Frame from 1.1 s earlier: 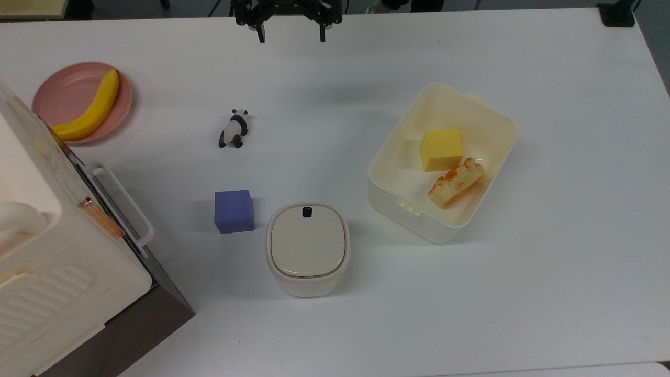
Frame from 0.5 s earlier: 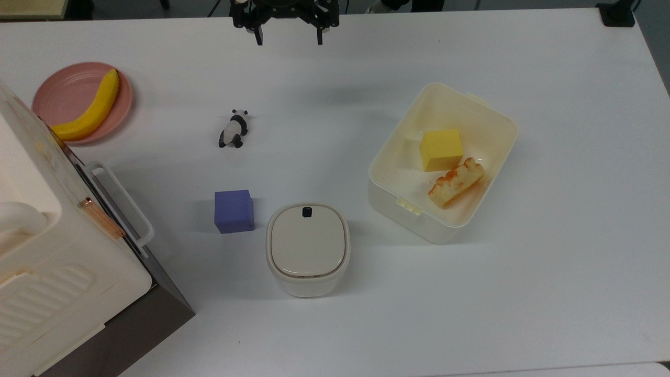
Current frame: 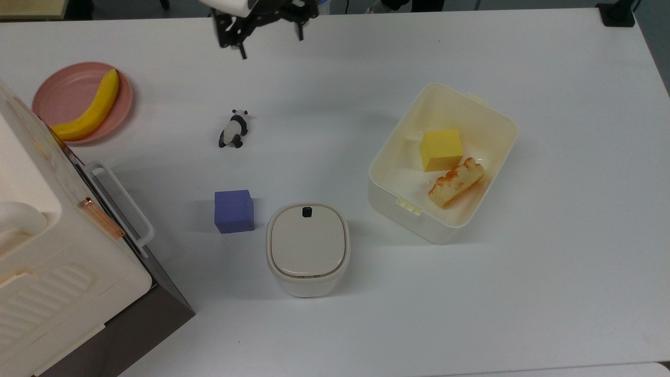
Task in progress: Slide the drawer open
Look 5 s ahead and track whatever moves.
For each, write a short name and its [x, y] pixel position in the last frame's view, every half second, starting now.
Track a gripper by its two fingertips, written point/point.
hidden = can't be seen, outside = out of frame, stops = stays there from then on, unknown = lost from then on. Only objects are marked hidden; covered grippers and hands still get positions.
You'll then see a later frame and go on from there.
wooden drawer with white handle: [67, 239] [67, 239] [67, 239] [67, 239] [67, 239] [70, 236] [83, 227] [110, 210] [135, 195] [146, 188] [149, 186]
gripper: [245, 55]/[297, 38] [207, 95]/[260, 79] [151, 150]/[207, 140] [135, 176]/[190, 168] [108, 194]/[166, 189] [114, 199]/[169, 194] [133, 192]/[179, 188] [167, 175]/[211, 167] [193, 169]/[236, 159] [212, 158]/[255, 146] [206, 151]/[259, 138]

